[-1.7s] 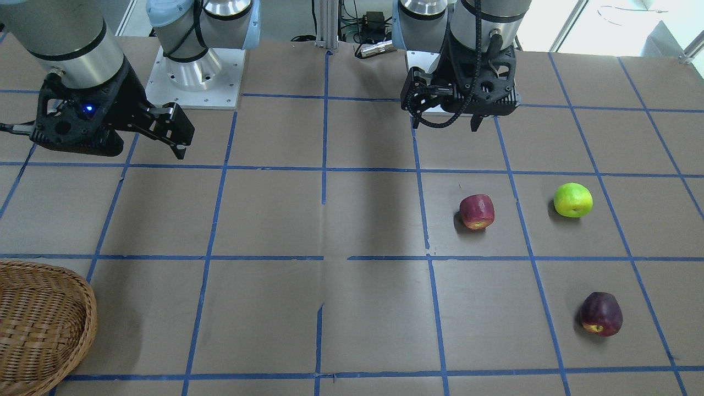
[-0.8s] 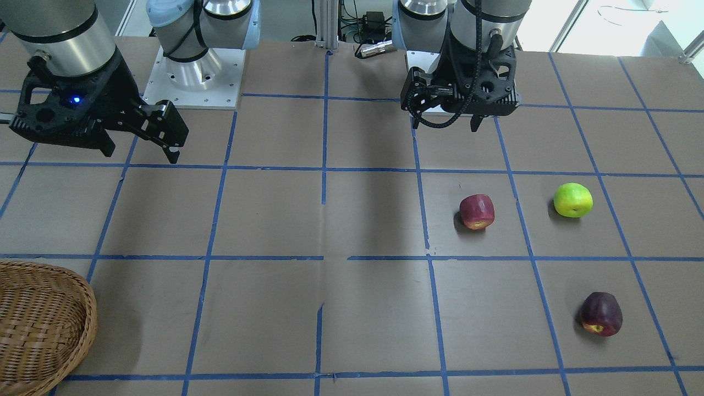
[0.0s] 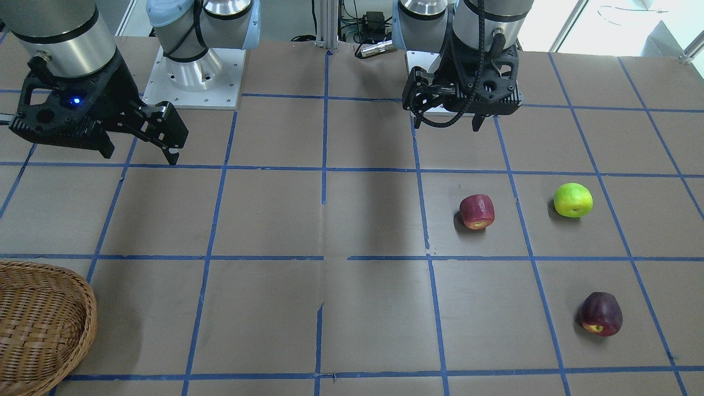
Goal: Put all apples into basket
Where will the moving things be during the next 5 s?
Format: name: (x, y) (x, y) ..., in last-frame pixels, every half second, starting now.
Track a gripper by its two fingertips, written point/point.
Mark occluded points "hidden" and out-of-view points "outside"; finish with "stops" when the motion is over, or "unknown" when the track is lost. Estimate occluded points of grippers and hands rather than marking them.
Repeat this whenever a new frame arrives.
red apple: (476, 211) (477, 212) (477, 212) (477, 212) (430, 225) (379, 238) (329, 251) (314, 257) (309, 261) stops
robot's left gripper: (472, 129)/(419, 126) (485, 148)/(436, 147) (504, 189)/(464, 187) (495, 206)/(460, 202) (489, 211)/(458, 208) (447, 231)/(417, 230) (341, 245)/(311, 242) (331, 251)/(294, 246) (377, 251)/(335, 252) (490, 219)/(445, 217) (567, 203)/(522, 196)
robot's right gripper: (173, 161)/(114, 154) (174, 153)/(114, 146) (177, 148)/(117, 142) (178, 149)/(118, 143) (179, 149)/(120, 143) (178, 149)/(119, 143) (178, 150)/(118, 144) (177, 150)/(118, 144) (182, 157)/(124, 151) (234, 193)/(181, 192) (296, 229)/(250, 233)

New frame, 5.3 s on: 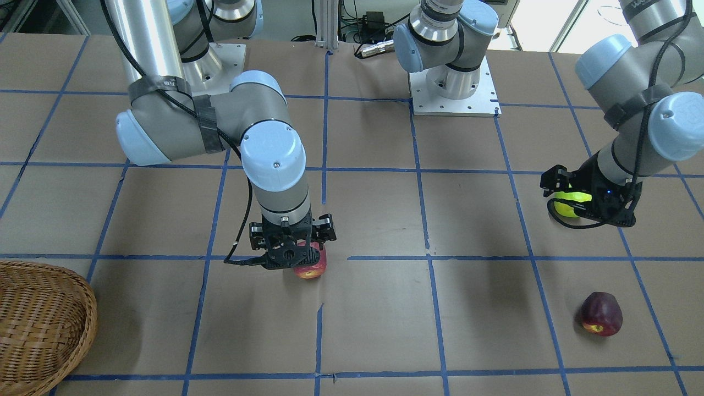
red apple: (309, 261) (309, 261) (309, 261) (287, 267) (260, 275) hidden hidden hidden hidden hidden hidden
green apple: (573, 200) (572, 199) (571, 198) (570, 197) (568, 195) (567, 195) (561, 197) (532, 213) (475, 225) (399, 233) (343, 242)
robot's left gripper: (588, 204)/(546, 194) (598, 213)/(559, 202) (589, 205)/(553, 196) (584, 208)/(549, 199) (579, 206)/(545, 197) (574, 197)/(542, 189) (572, 199)/(542, 192) (552, 219)/(522, 212) (480, 226)/(451, 224) (396, 232)/(368, 236) (348, 240)/(321, 247)
robot's right gripper: (318, 245)/(274, 250) (323, 255)/(282, 260) (326, 259)/(287, 263) (313, 265)/(279, 269) (169, 289)/(127, 286) (2, 296)/outside outside outside outside outside (64, 296)/(10, 294)

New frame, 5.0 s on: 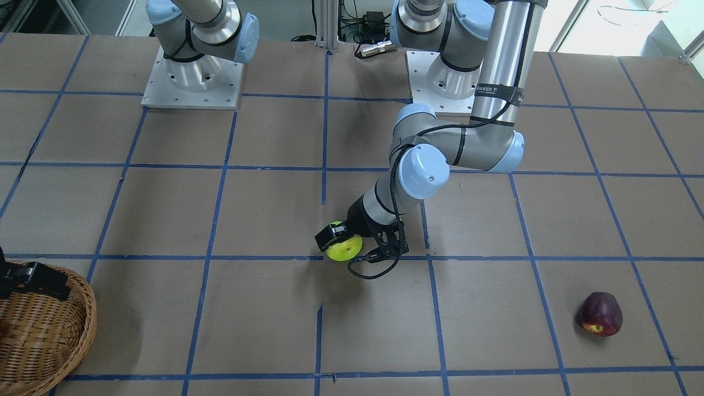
green apple: (342, 242) (335, 248) (328, 253) (328, 253) (328, 253) (329, 254) (330, 256) (330, 256) (327, 257) (321, 262) (316, 266)
dark purple apple: (601, 314) (601, 314) (601, 314) (601, 314) (601, 314) (601, 314) (601, 314) (601, 314) (594, 310) (561, 292) (528, 274)
robot's left gripper: (348, 240)/(320, 248) (342, 243)/(310, 253) (375, 259)/(344, 273) (434, 255)/(398, 264) (520, 258)/(481, 256) (598, 283)/(557, 265) (636, 303)/(595, 277) (628, 313)/(589, 287) (613, 321)/(578, 296) (596, 309)/(567, 291) (535, 271)/(506, 258)
robot's right gripper: (65, 296)/(12, 294) (133, 291)/(79, 293) (189, 280)/(136, 289) (277, 257)/(230, 269) (345, 232)/(304, 247) (352, 231)/(313, 246) (353, 235)/(317, 249) (352, 240)/(316, 255) (353, 241)/(314, 252) (348, 246)/(310, 257) (334, 258)/(299, 267)

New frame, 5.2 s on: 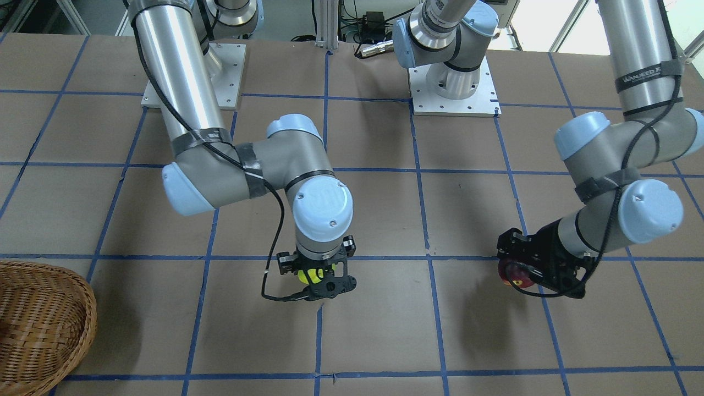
green apple: (315, 267) (195, 279) (75, 291) (13, 305) (9, 322) (8, 329) stops
dark purple apple: (518, 268) (443, 262) (368, 256) (330, 253) (330, 253) (330, 253) (331, 254) stops
robot's left gripper: (517, 262)/(488, 250) (429, 258)/(398, 252) (350, 251)/(320, 247) (344, 241)/(304, 238) (391, 209)/(348, 208) (449, 148)/(402, 143) (480, 137)/(429, 135) (485, 136)/(434, 135) (489, 131)/(438, 130) stops
robot's right gripper: (318, 263)/(281, 270) (148, 293)/(102, 287) (37, 297)/outside (25, 322)/outside (23, 325)/outside (44, 310)/outside (221, 278)/(169, 289) (315, 242)/(271, 257) (344, 232)/(304, 245) (351, 237)/(313, 249) (350, 241)/(313, 253)

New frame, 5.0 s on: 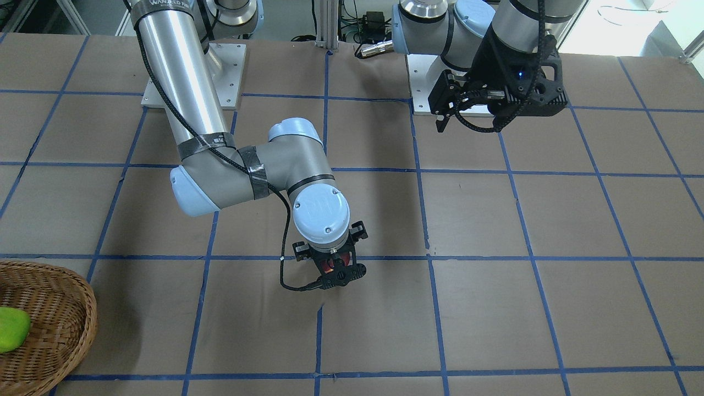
dark purple apple: (334, 257) (337, 261) (230, 282) (108, 304) (29, 325) (21, 347) (17, 367) (28, 363) (33, 361) stops
robot's right gripper: (350, 241)/(313, 253) (346, 252)/(316, 262) (262, 279)/(223, 283) (110, 303)/(67, 300) (52, 320)/(11, 318) (54, 325)/(3, 323) (56, 291)/(1, 289) (137, 200)/(79, 194) (193, 144)/(136, 138) (201, 131)/(144, 127) (195, 127)/(139, 122)

